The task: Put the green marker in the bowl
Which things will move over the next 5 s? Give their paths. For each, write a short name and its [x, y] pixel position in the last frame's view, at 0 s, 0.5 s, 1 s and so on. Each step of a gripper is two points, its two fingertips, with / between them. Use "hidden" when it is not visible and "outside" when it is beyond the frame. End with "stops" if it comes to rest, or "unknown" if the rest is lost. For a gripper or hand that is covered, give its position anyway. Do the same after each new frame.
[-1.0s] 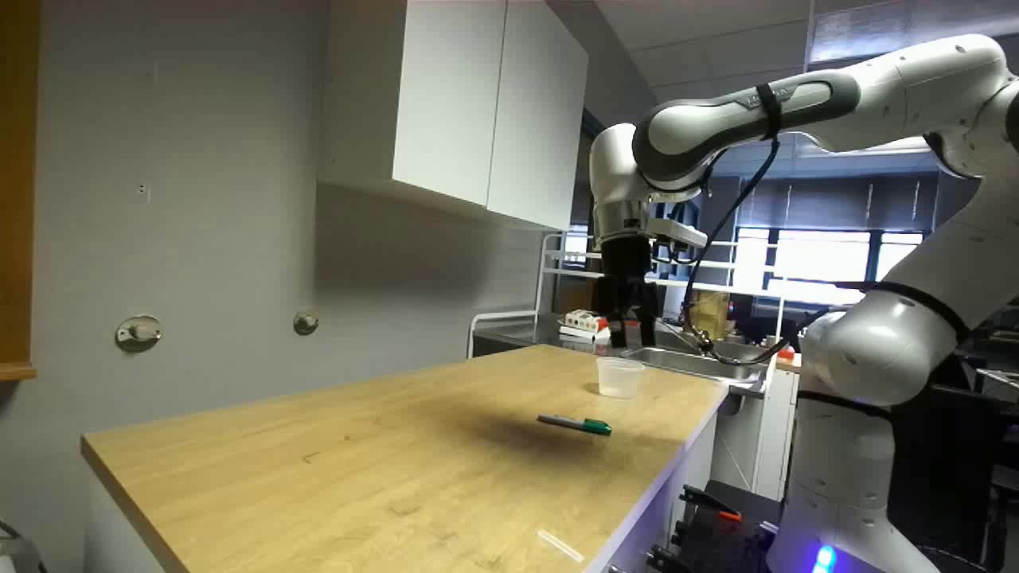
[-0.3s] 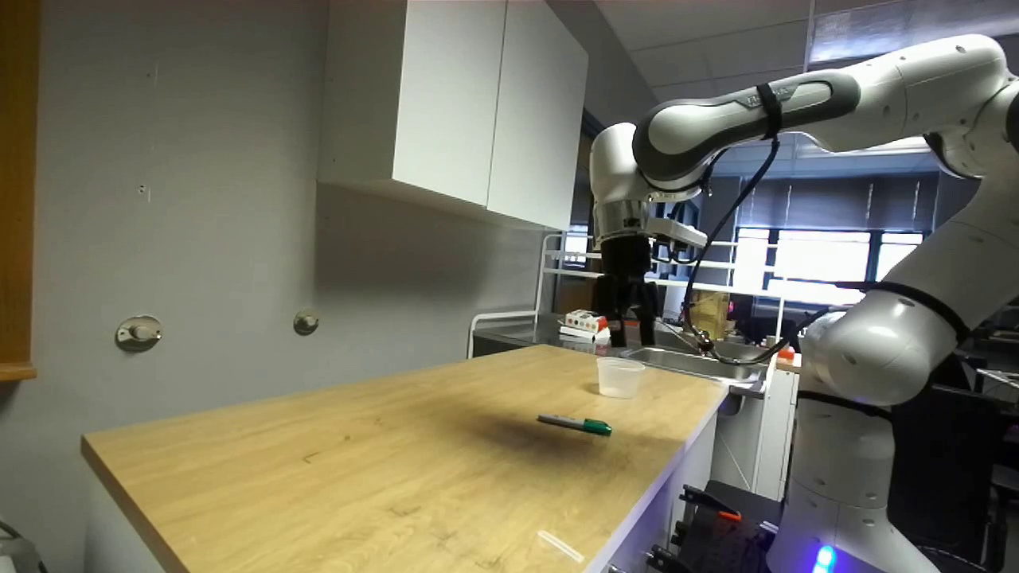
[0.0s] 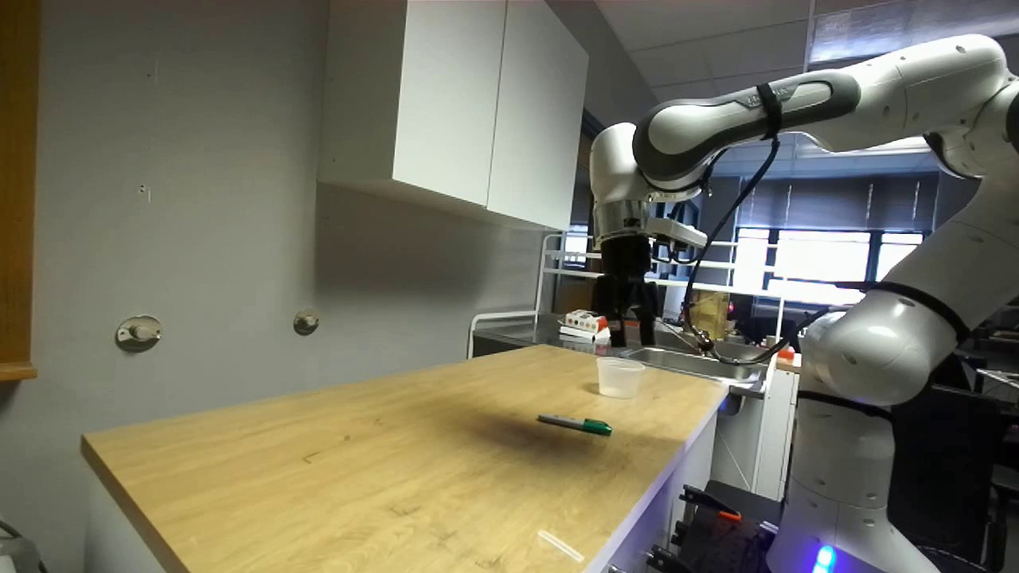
green marker: [575, 425] [575, 425] [575, 425] [575, 425] [575, 425] [575, 424] [576, 424] [575, 415] [572, 374] [576, 329] [596, 306]
gripper: [646, 342]/[619, 344] [643, 346]/[615, 348] [619, 361]/[594, 366] [604, 382]/[585, 389] [589, 397]/[572, 406] [580, 412]/[563, 423] [573, 417]/[566, 421] [570, 412]/[565, 415] [569, 371]/[562, 372] [578, 328]/[569, 326] [597, 309]/[589, 307]

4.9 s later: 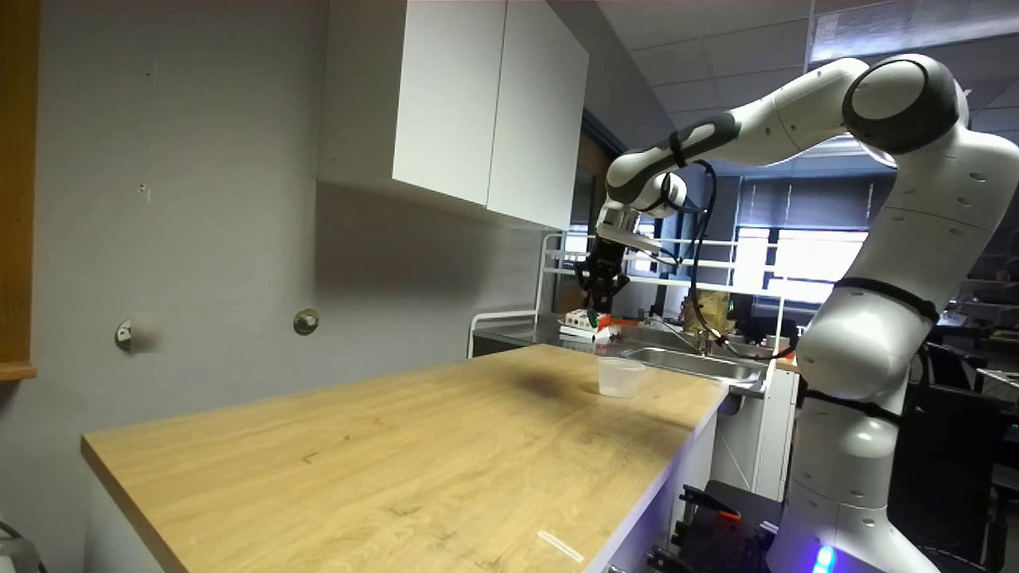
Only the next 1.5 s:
green marker: [592, 306] [618, 311] [627, 323] [631, 331]
gripper: [594, 310]/[585, 307] [621, 316]/[612, 314] [629, 330]/[620, 328] [635, 336]/[626, 334]

